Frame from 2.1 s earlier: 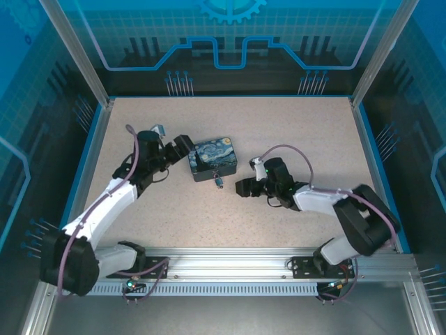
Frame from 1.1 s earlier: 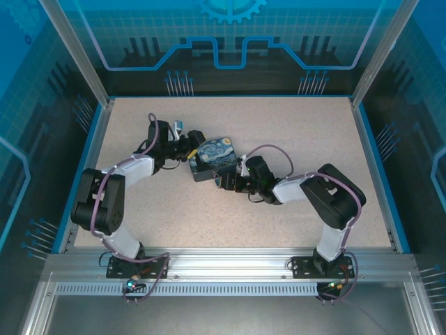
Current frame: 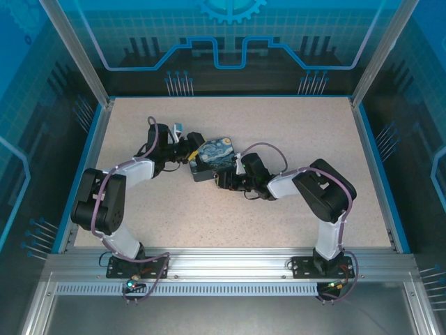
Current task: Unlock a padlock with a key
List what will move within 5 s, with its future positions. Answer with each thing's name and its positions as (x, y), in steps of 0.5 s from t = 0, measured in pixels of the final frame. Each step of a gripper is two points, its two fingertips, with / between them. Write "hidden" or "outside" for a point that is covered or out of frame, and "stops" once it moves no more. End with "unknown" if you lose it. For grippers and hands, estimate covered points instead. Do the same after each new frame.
small blue padlock with key: (218, 181) (218, 181) (218, 182) (218, 182) (218, 183) (218, 184) (218, 183) (220, 182) (223, 180) (225, 178) (228, 177)
robot's left gripper: (197, 148)/(206, 139) (196, 149)/(205, 140) (197, 154)/(206, 145) (198, 156)/(207, 147) (199, 158)/(208, 149) (200, 158)/(209, 149) (200, 159)/(209, 149) (200, 159)/(209, 150) (200, 161)/(210, 152) stops
robot's right gripper: (218, 180)/(223, 182) (220, 181)/(222, 182) (220, 182)/(224, 183) (225, 184)/(232, 186) (222, 181)/(228, 183) (221, 181)/(225, 183) (220, 180)/(222, 181) (224, 180)/(224, 181) (228, 179)/(228, 179) (230, 176)/(230, 176) (234, 175)/(234, 175)

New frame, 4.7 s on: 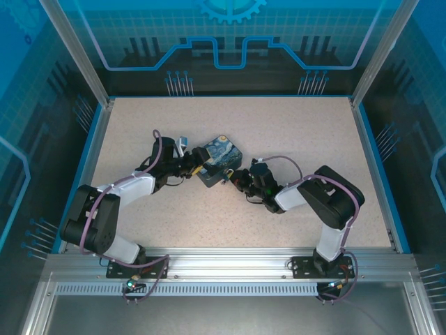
small blue padlock with key: (226, 177) (229, 177) (229, 177) (230, 177) (237, 174) (253, 171) (258, 186) (244, 198) (239, 200) stops
robot's left gripper: (200, 163)/(210, 155) (200, 158)/(210, 150) (219, 160)/(230, 153) (218, 162)/(229, 156) (215, 162)/(228, 157) (206, 144)/(218, 136) (170, 136)/(183, 131) (160, 150)/(175, 144) stops
robot's right gripper: (232, 175)/(232, 175) (234, 176)/(234, 176) (234, 176)/(234, 176) (235, 176)/(235, 176) (239, 171)/(239, 171) (256, 170)/(256, 170) (261, 183)/(261, 183) (247, 194)/(247, 194) (241, 197)/(242, 197) (241, 198)/(243, 199) (242, 193)/(250, 195)

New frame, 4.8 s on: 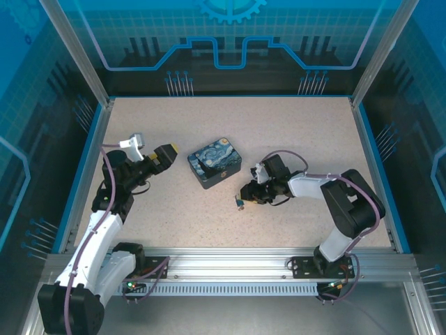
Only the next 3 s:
robot's left gripper: (159, 152)/(174, 145) (158, 153)/(173, 146) (156, 154)/(172, 147) (153, 153)/(170, 145) (153, 152)/(169, 145) (151, 152)/(168, 145) (134, 149)/(158, 145)
robot's right gripper: (241, 197)/(246, 199) (247, 184)/(263, 186) (275, 169)/(299, 171) (293, 170)/(319, 168) (289, 165)/(312, 162) (289, 157)/(313, 155) (293, 154)/(317, 154)

